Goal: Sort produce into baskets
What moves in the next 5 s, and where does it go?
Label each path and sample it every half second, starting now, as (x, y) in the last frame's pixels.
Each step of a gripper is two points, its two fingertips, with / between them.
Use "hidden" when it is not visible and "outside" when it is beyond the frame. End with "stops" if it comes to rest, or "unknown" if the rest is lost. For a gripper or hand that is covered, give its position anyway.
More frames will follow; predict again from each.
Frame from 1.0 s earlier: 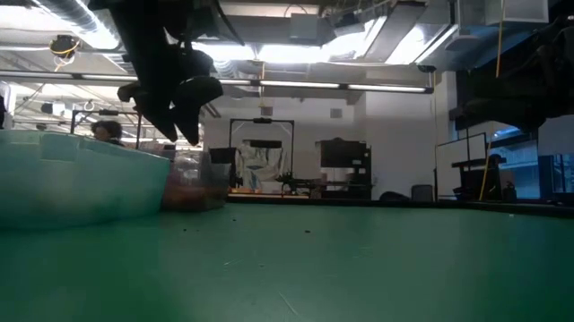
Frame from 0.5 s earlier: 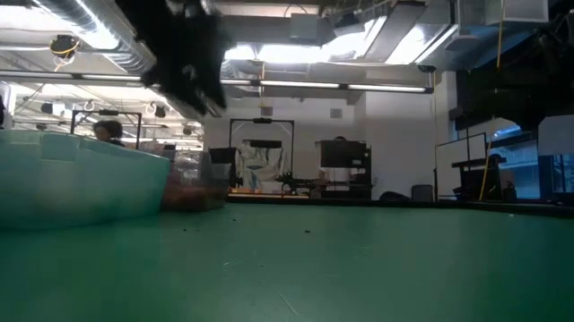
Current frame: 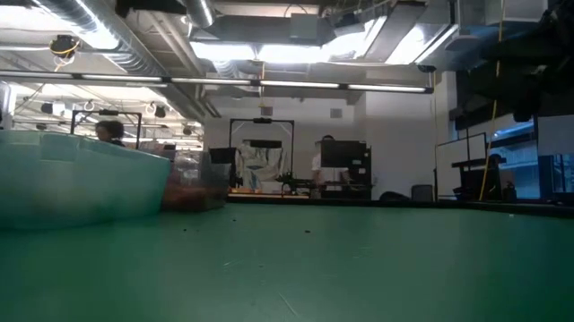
robot's left gripper: (192, 14)/outside (158, 25)/(162, 3) (145, 35)/(147, 13) (137, 44)/(132, 20) outside (111, 12)/outside (121, 42)/(87, 12) (102, 41)/(52, 11) (47, 15)/outside (77, 35)/(9, 0) (77, 36)/outside
robot's right gripper: (486, 68)/(473, 95) (506, 17)/(481, 51) (506, 19)/(485, 50) (508, 19)/(485, 51) (508, 34)/(484, 63) (507, 47)/(483, 74) (521, 57)/(487, 81) (560, 49)/(504, 71) (559, 58)/(503, 75) stops

